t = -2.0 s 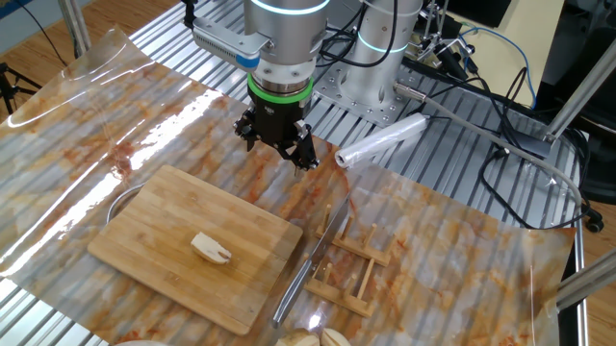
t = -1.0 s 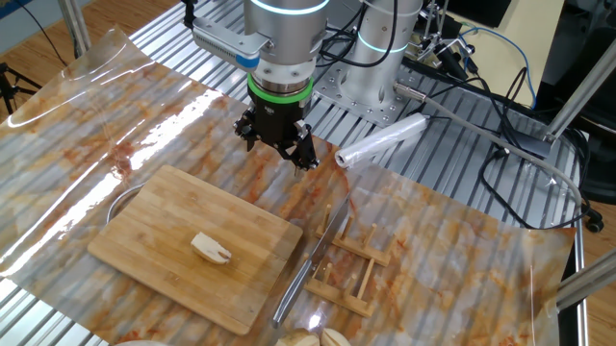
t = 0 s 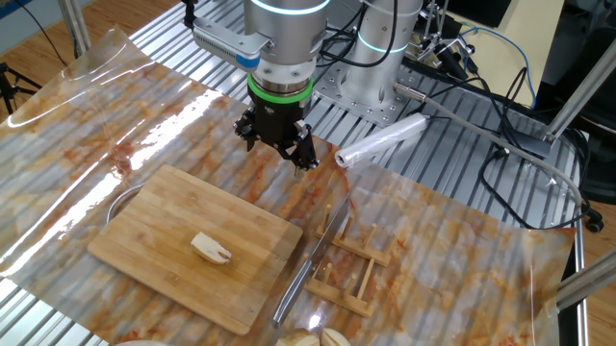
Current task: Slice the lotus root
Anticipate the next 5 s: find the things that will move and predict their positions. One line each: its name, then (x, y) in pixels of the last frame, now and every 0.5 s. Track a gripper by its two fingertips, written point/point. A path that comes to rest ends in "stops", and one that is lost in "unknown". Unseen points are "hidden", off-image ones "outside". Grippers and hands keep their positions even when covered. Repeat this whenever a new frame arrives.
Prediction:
gripper: (298, 174)/(251, 149) (296, 174)/(253, 151) (286, 175)/(266, 164) (285, 179)/(284, 179) (286, 189)/(286, 189) (291, 199)/(291, 199) (302, 216)/(302, 216) (297, 233)/(297, 233) (294, 240)/(294, 240) stops

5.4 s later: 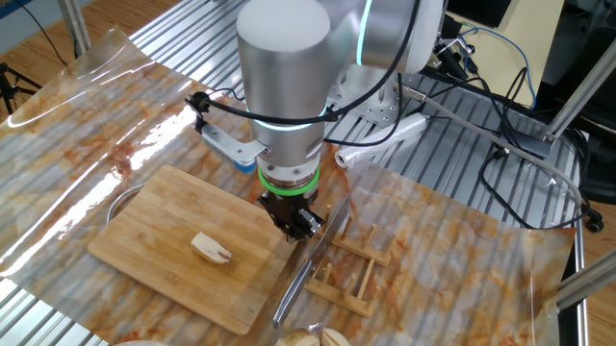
gripper: (293, 241)/(293, 241) (293, 241)/(293, 241) (293, 240)/(293, 240) (293, 240)/(293, 240) (304, 241)/(296, 234) (316, 235)/(300, 222) (319, 234)/(309, 226) (321, 243)/(313, 236) (326, 252)/(316, 243) (328, 259)/(312, 246) (327, 264)/(311, 252)

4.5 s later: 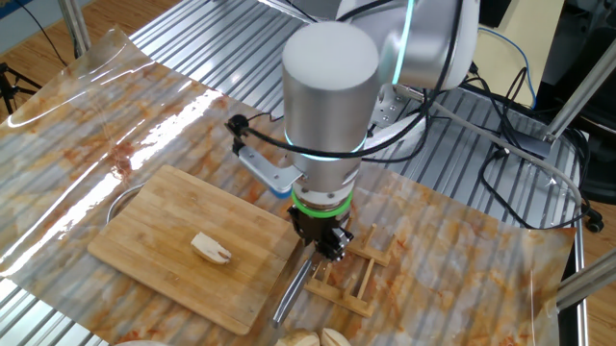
steel kitchen knife: (314, 257) (314, 257) (314, 257) (313, 259) (313, 261) (313, 262) (314, 259) (316, 256) (319, 251) (312, 235) (295, 226)
gripper: (328, 259)/(312, 246) (327, 264)/(311, 252) (329, 268)/(313, 256) (329, 268)/(314, 255) (327, 266)/(316, 257) (324, 262)/(323, 262) (323, 262)/(323, 261) (327, 258)/(326, 258) (326, 250)/(326, 249) (319, 236)/(318, 236) (308, 229)/(307, 229)

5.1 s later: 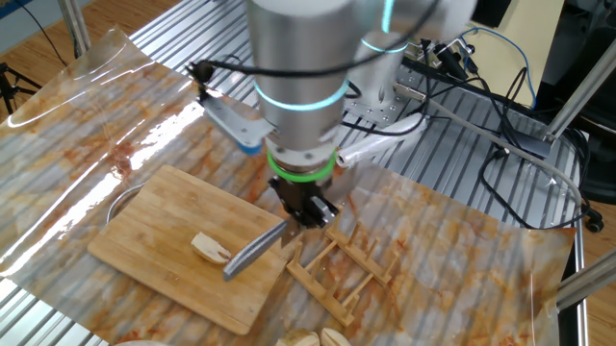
steel kitchen knife: (292, 224) (278, 224) (247, 229) (217, 238) (203, 237) (175, 233) (173, 235) (188, 240) (204, 242) (212, 244) (214, 245)
gripper: (305, 228)/(305, 228) (288, 226)/(288, 225) (252, 231)/(252, 231) (228, 239)/(228, 239) (213, 240)/(213, 240) (184, 236)/(183, 236) (181, 235)/(181, 234) (204, 241)/(204, 240) (218, 244)/(218, 244) (225, 248)/(224, 248) (225, 248)/(225, 248)

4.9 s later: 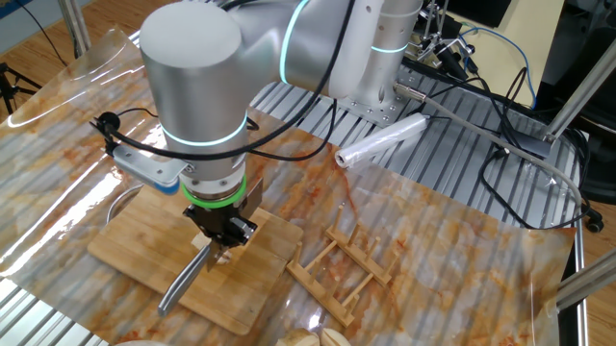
steel kitchen knife: (214, 245) (214, 245) (214, 246) (214, 246) (214, 247) (214, 249) (214, 250) (216, 251) (218, 250) (220, 250) (227, 248)
gripper: (225, 248)/(225, 248) (225, 248)/(224, 247) (224, 247)/(223, 246) (224, 251)/(224, 251) (225, 253)/(225, 253) (224, 252)/(224, 252) (225, 253)/(225, 252) (226, 253)/(226, 253) (232, 248)/(232, 248) (233, 251)/(232, 251) (238, 254)/(237, 254)

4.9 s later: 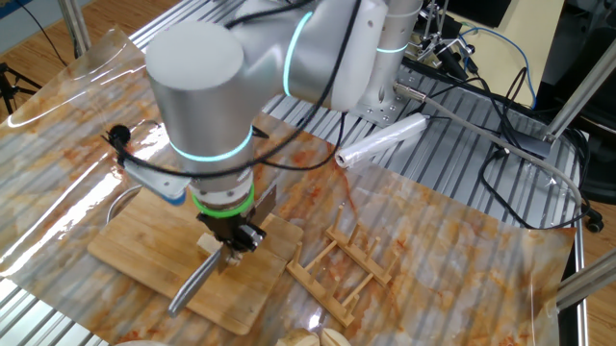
steel kitchen knife: (226, 248) (229, 249) (226, 251) (226, 244) (221, 239) (221, 239) (217, 240) (217, 240) (215, 247) stops
gripper: (236, 251)/(236, 251) (239, 252)/(238, 252) (236, 251)/(236, 250) (238, 246)/(237, 245) (233, 241)/(233, 241) (232, 241)/(231, 241) (229, 242)/(228, 241) (227, 242)/(227, 242) (226, 249)/(225, 249) stops

